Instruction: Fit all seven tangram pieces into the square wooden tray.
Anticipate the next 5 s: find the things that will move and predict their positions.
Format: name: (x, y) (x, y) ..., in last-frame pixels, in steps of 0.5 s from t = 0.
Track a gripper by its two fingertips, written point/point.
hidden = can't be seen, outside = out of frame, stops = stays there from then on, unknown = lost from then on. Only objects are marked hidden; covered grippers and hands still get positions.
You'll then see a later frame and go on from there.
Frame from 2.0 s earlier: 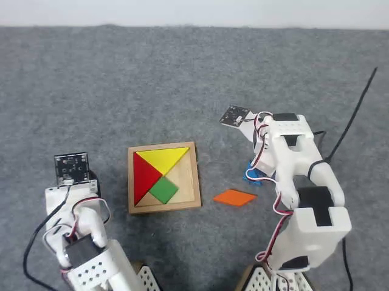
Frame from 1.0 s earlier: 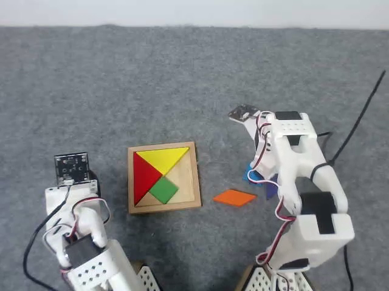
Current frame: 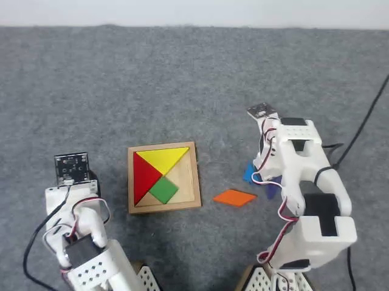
purple triangle piece: (275, 187) (277, 188) (279, 188) (282, 190) (285, 191) (286, 192) (287, 193) (287, 194) (269, 184) (231, 176) (208, 174)
right gripper: (267, 183)/(287, 175) (269, 184)/(289, 177) (270, 184)/(290, 178) (274, 187)/(293, 181) (276, 189)/(294, 183) (277, 191)/(295, 185) (278, 192)/(295, 186) (278, 193)/(296, 187) (260, 184)/(277, 177) (222, 177)/(238, 168) (199, 174)/(216, 166)

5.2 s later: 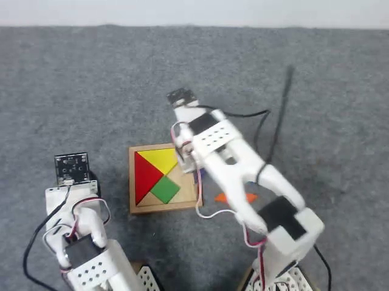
purple triangle piece: (201, 173) (191, 180) (182, 187) (183, 186) (184, 186) (184, 186) (185, 189) (185, 192) stops
right gripper: (192, 173)/(209, 166) (182, 179)/(200, 174) (173, 184)/(191, 181) (174, 182)/(192, 180) (175, 180)/(193, 177) (176, 180)/(196, 174) (186, 184)/(206, 176) (196, 187)/(215, 177) (206, 193)/(225, 181) (216, 200)/(233, 187) (225, 208)/(242, 193)

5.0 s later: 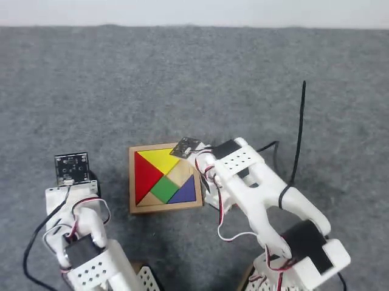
orange parallelogram piece: hidden hidden (238, 201) (236, 193) (225, 172) (220, 162) stops
right gripper: (225, 208)/(242, 193) (227, 208)/(243, 194) (230, 209)/(244, 195) (228, 198)/(243, 188) (217, 174)/(233, 169) (216, 163)/(232, 161) (222, 166)/(240, 163) (228, 175)/(247, 169) (235, 180)/(253, 172) (241, 180)/(259, 172) (244, 178)/(261, 171)

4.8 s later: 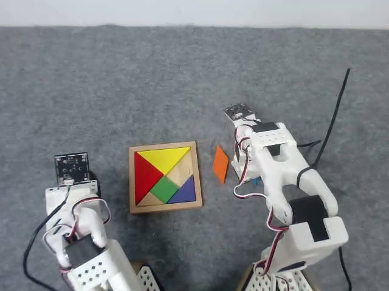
small blue triangle piece: (253, 175) (251, 170) (250, 167) (249, 166) (252, 166) (253, 165) (230, 161) (189, 157) (174, 156) (179, 163) (176, 168)
right gripper: (246, 181)/(263, 173) (241, 173)/(259, 167) (239, 165)/(258, 163) (239, 163)/(257, 161) (243, 162)/(260, 160) (244, 162)/(260, 160) (221, 159)/(237, 155) (179, 156)/(194, 150) (165, 154)/(180, 150) (169, 161)/(184, 157) (167, 166)/(182, 162)

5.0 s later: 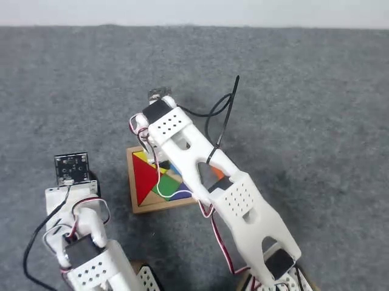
orange parallelogram piece: (221, 164) (221, 164) (221, 164) (221, 164) (221, 164) hidden hidden (220, 164) (220, 164) (218, 163) (198, 164)
right gripper: (167, 166)/(182, 162) (168, 165)/(184, 161) (170, 164)/(186, 160) (172, 164)/(188, 159) (171, 167)/(189, 161) (185, 155)/(203, 150) (202, 157)/(220, 153) (211, 160)/(230, 157) (210, 159)/(228, 156) (208, 160)/(226, 157) (189, 161)/(205, 157)

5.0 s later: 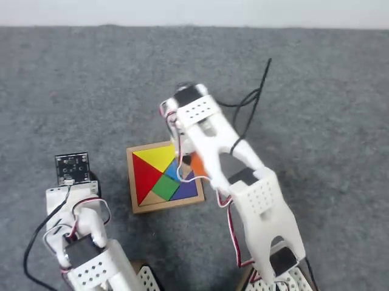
orange parallelogram piece: (198, 164) (191, 165) (186, 152) (182, 139) (177, 126) (171, 139) (171, 150) (173, 147) (176, 141) (188, 126) (179, 130)
left gripper: (84, 173)/(90, 172) (84, 173)/(90, 172) (84, 173)/(90, 172) (84, 173)/(90, 172) (84, 173)/(90, 172) (84, 173)/(90, 172) (84, 173)/(90, 172) (84, 173)/(90, 172) (84, 173)/(90, 172) (84, 173)/(90, 172) (100, 162)/(106, 162)
right gripper: (189, 161)/(205, 157) (182, 164)/(198, 158) (177, 152)/(193, 144) (172, 140)/(189, 130) (167, 128)/(185, 116) (160, 141)/(176, 129) (161, 153)/(178, 142) (164, 150)/(181, 140) (167, 144)/(184, 134) (179, 129)/(196, 121) (167, 133)/(184, 121)

